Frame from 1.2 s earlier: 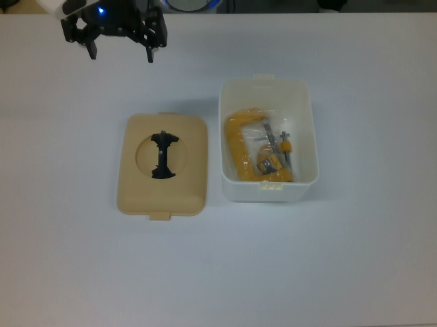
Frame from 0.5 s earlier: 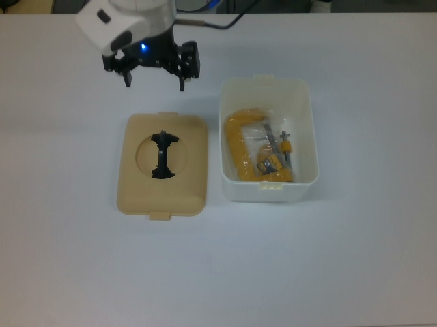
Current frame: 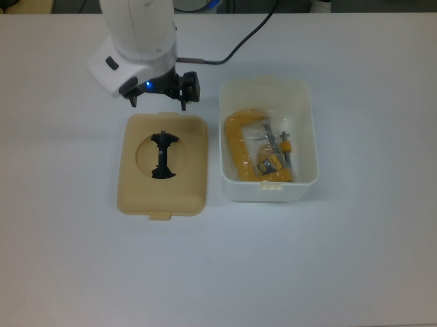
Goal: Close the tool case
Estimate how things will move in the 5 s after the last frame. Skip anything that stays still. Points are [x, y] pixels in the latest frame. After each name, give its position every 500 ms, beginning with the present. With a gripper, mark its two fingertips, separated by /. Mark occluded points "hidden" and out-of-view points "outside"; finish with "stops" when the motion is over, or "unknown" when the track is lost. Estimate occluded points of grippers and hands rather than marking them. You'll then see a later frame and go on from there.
tan case lid with black handle: [163, 164] [163, 164] [163, 164] [164, 164] [157, 160] [127, 129] [148, 120] [184, 119] [218, 118] [246, 117] [260, 121]
gripper: [138, 104]/[183, 107] [142, 137]/[184, 140] [152, 148]/[191, 150] [160, 151]/[177, 151] [159, 150]/[164, 150] [120, 112]/[125, 112] [125, 94]/[130, 94] [181, 97]/[187, 97] [217, 97]/[222, 97] [249, 94]/[254, 94] [261, 101]/[266, 101]

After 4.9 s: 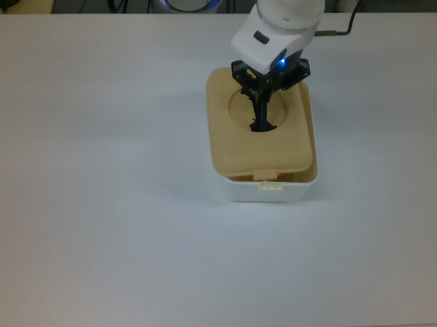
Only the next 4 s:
tan case lid with black handle: [259, 121] [264, 122] [269, 122] stops
gripper: [260, 99]/[265, 99] [264, 102]/[270, 102] [273, 102]/[278, 102] [271, 103]/[282, 103] [259, 101]/[295, 102] [251, 87]/[299, 87] [203, 57]/[253, 59] [137, 51]/[189, 55] [100, 48]/[152, 54]

